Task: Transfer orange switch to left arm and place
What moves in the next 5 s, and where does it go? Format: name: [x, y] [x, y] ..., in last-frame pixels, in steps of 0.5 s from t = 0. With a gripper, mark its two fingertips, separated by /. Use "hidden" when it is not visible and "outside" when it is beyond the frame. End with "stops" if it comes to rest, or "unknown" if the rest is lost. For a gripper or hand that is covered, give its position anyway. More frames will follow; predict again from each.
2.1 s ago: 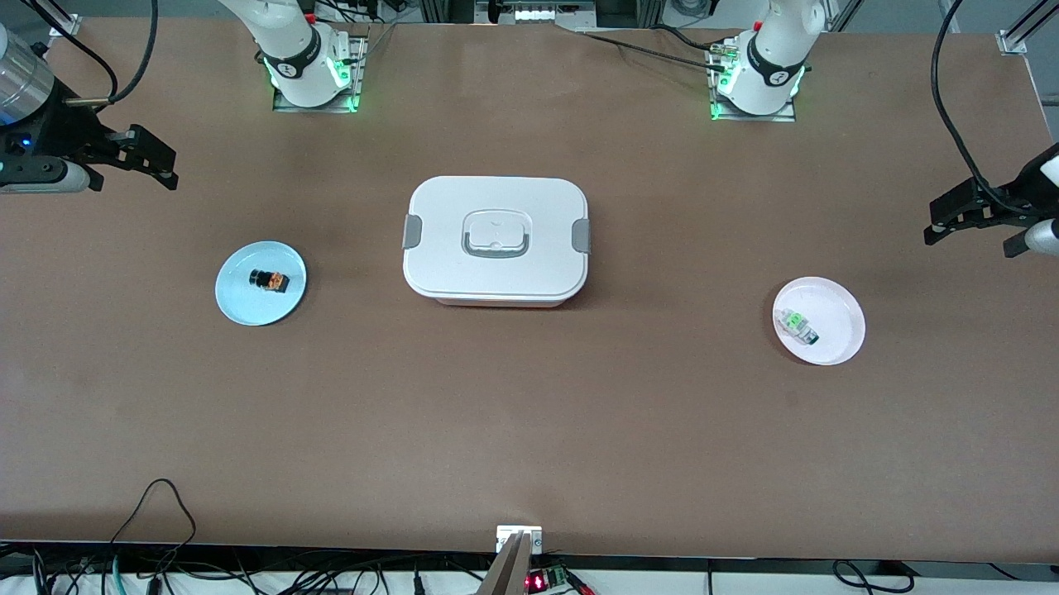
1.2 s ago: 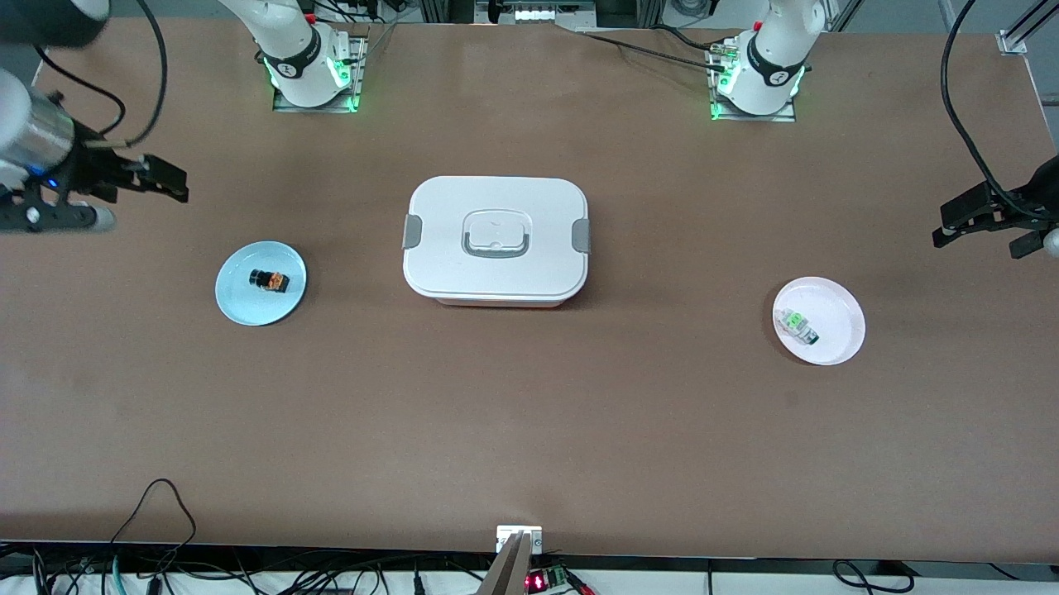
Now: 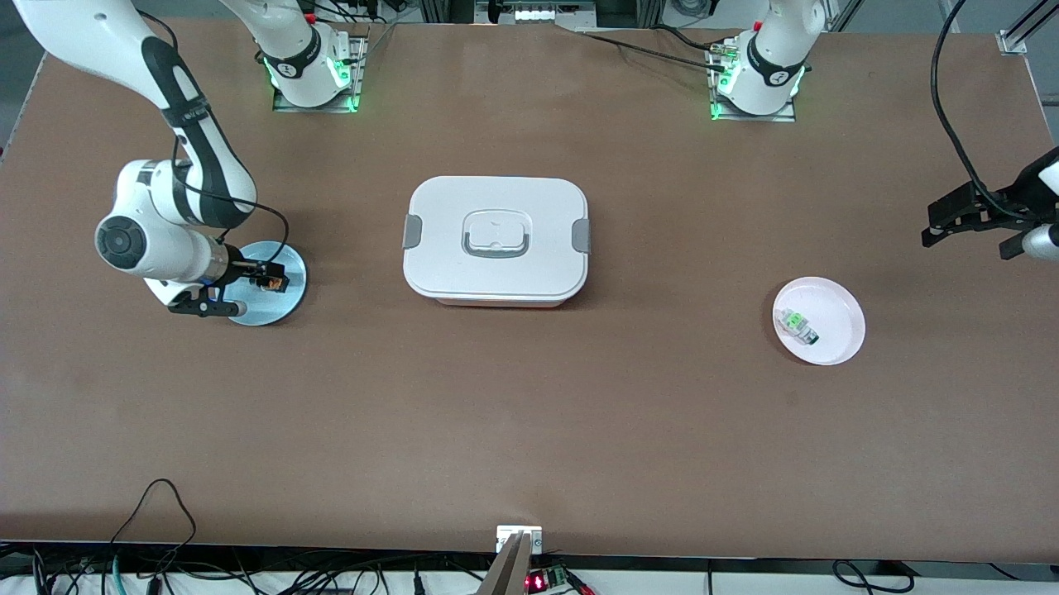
orange and black switch: [268, 281] [275, 281] [273, 281] [273, 284] [320, 268] [397, 236] [484, 199] [566, 184] [625, 177] [637, 176] [636, 177]
robot's left gripper: [927, 241]/[998, 252] [919, 237]/[990, 250] [919, 237]/[990, 249] [918, 237]/[990, 249] [910, 237]/[979, 250] [874, 238]/[936, 252] [828, 217]/[866, 236] [763, 214]/[768, 224] [741, 218]/[731, 210] [696, 207]/[695, 183] [662, 210]/[663, 180]
robot's right gripper: [234, 271]/[276, 274] [246, 277]/[286, 280] [252, 281]/[283, 283] [249, 296]/[281, 291] [292, 282]/[326, 271] [372, 263]/[404, 242] [469, 219]/[498, 187] [553, 210]/[583, 176] [627, 195]/[659, 160] stops

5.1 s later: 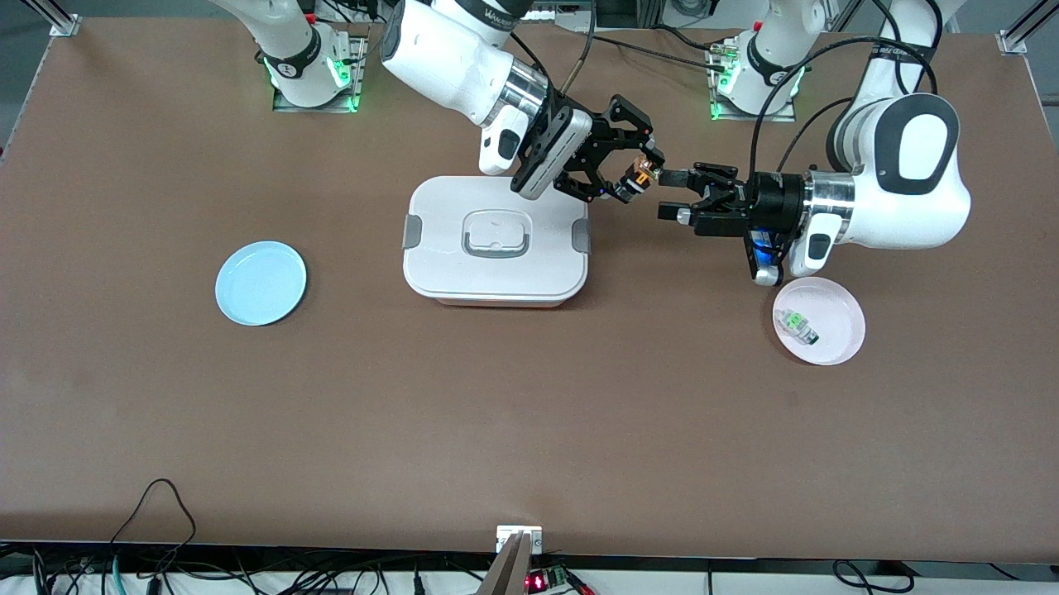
orange and black switch: [635, 177] [639, 174] [639, 174] [639, 174] [652, 181] [691, 197] [750, 228] [810, 272] [825, 296] [837, 318] [837, 321]
robot's left gripper: [659, 209]/[660, 180] [639, 199]/[643, 172] [626, 188]/[630, 171] [625, 185]/[628, 172] [631, 185]/[633, 172] [681, 212]/[684, 199] [740, 224]/[754, 221] [802, 278]/[821, 278] [820, 309]/[839, 310] [829, 326]/[849, 327] [835, 329]/[873, 331]
robot's right gripper: [630, 197]/[662, 163] [630, 196]/[662, 162] [632, 195]/[663, 161] [632, 194]/[664, 160] [625, 196]/[667, 152] [617, 195]/[660, 154] [471, 248]/[512, 216] [294, 279]/[340, 251] [198, 248]/[255, 226] [151, 215]/[213, 205] [115, 205]/[178, 200]

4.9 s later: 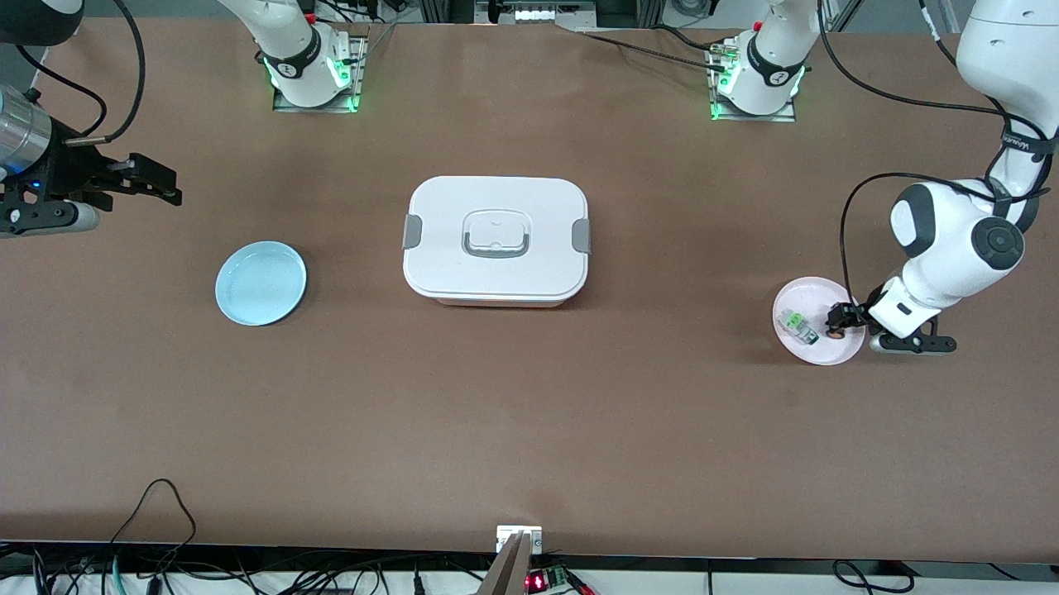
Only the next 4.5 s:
robot's left gripper: [833, 330]/[867, 331] [850, 317]/[895, 317] [903, 287]/[965, 288] [931, 198]/[1006, 200] [913, 204]/[983, 209] [914, 216]/[984, 221] [914, 215]/[985, 221] [911, 213]/[982, 219] [887, 205]/[957, 215] [889, 204]/[960, 213]
robot's right gripper: [114, 205]/[177, 200] [103, 205]/[168, 200] [83, 213]/[152, 213] [79, 207]/[149, 208] [85, 197]/[153, 200] stops

